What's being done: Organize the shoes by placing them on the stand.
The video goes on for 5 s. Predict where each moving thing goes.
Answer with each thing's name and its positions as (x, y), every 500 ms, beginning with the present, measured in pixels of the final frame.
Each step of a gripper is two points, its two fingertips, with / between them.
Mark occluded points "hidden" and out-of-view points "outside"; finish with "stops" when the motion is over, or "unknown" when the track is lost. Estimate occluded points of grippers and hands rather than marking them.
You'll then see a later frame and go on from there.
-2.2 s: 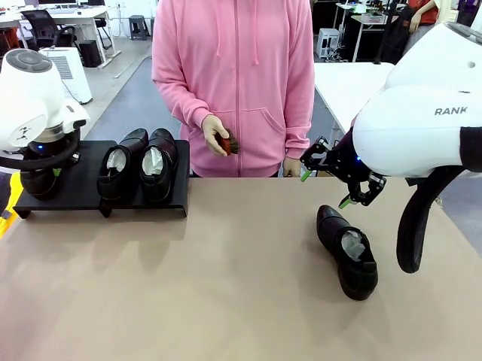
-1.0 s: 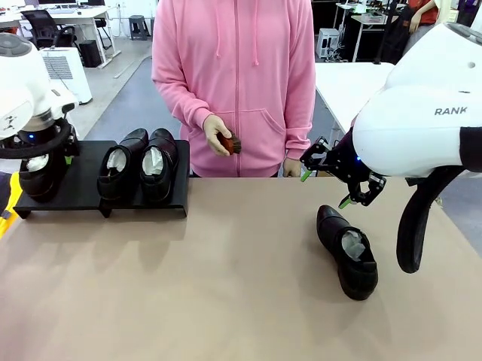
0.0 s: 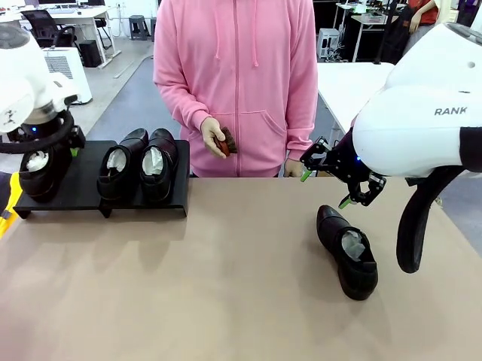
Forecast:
black leather shoe: (347, 253) (347, 253) (347, 253) (347, 253) (347, 253) (347, 253) (347, 253) (347, 253) (346, 252) (340, 244) (266, 232)
robot's left gripper: (74, 152)/(36, 147) (104, 159)/(68, 152) (103, 230)/(75, 221) (102, 234)/(75, 224) stops
robot's right gripper: (339, 205)/(305, 179) (339, 205)/(305, 179) (339, 205)/(305, 179) (349, 222)/(310, 203) (363, 233)/(321, 225) (357, 247)/(317, 243) (347, 261)/(309, 257) (339, 261)/(311, 259) (335, 259)/(326, 258) (324, 246)/(322, 246) (249, 236)/(247, 236)

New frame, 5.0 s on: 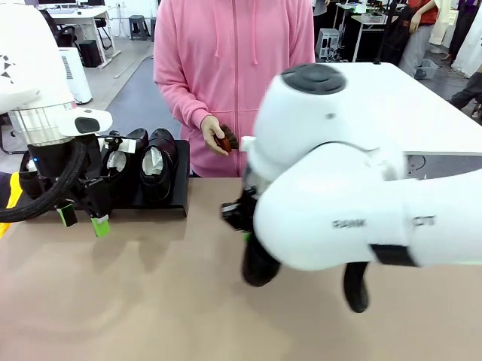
black leather shoe: (266, 232) (231, 253) (222, 264) stops
robot's left gripper: (102, 234)/(74, 224) (102, 234)/(74, 224) (102, 234)/(74, 224) (102, 234)/(74, 224) (102, 234)/(74, 224) (102, 234)/(74, 224) (135, 235)/(100, 226) (166, 232)/(126, 230) (195, 258)/(154, 259) (208, 273)/(166, 276) (222, 275)/(182, 280)
robot's right gripper: (249, 236)/(247, 236) (217, 256)/(216, 256) (217, 255)/(204, 254) (222, 246)/(190, 235) (229, 248)/(189, 236) (229, 248)/(189, 236) (271, 214)/(234, 195) (331, 214)/(299, 190) (319, 209)/(285, 185) stops

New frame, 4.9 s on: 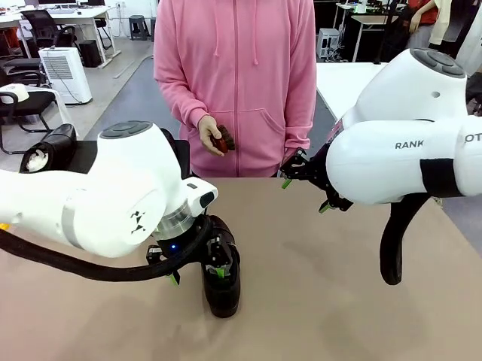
black leather shoe: (221, 266) (221, 266) (221, 266) (198, 238) (176, 209) (121, 162) (73, 132) (69, 150) (78, 155) (81, 161) (81, 162)
robot's left gripper: (221, 276)/(181, 280) (218, 280)/(184, 284) (215, 284)/(202, 285) (211, 288)/(210, 288) (164, 236)/(162, 236) (92, 167)/(90, 167) (53, 149)/(51, 149) (51, 168)/(49, 168) (63, 172)/(61, 172) (69, 172)/(61, 172) (76, 160)/(51, 160)

